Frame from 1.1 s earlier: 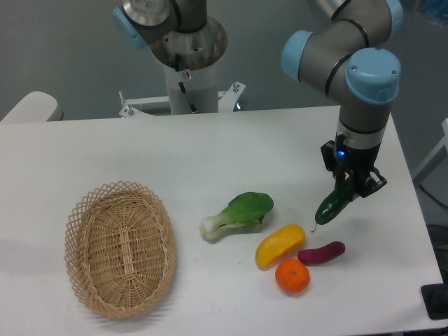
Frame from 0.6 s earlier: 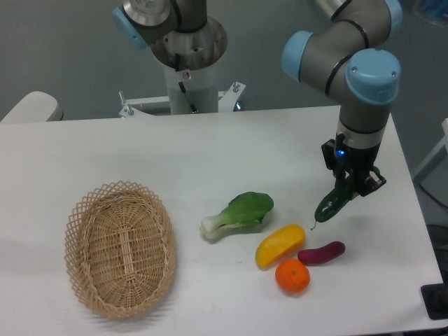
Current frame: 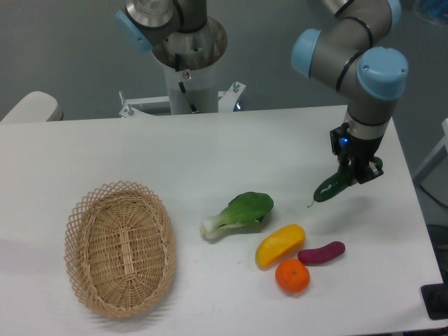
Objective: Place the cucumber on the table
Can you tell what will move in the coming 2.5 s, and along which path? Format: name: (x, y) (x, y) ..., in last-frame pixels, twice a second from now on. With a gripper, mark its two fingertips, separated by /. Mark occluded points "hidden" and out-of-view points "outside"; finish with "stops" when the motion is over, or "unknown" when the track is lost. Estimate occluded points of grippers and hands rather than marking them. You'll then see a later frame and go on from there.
dark green cucumber: (346, 179) (326, 176) (313, 182) (307, 187) stops
gripper: (351, 180)/(344, 172) (328, 178)/(324, 169) (311, 185)/(308, 176) (313, 190)/(307, 177) (336, 194)/(317, 165) (343, 205)/(311, 180)

